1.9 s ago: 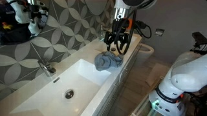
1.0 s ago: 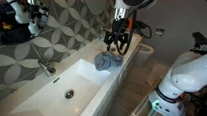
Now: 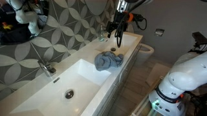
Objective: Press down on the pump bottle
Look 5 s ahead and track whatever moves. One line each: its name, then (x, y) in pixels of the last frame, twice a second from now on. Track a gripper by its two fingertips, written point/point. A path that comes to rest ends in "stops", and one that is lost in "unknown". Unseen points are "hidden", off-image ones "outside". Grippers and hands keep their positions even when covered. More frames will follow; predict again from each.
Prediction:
gripper: (119, 37)/(109, 38) (113, 26)/(105, 27) (109, 23)/(102, 24) (109, 22)/(102, 24) (109, 21)/(102, 23) (105, 21)/(102, 22) (102, 22)/(102, 22) (100, 23)/(100, 23) stops

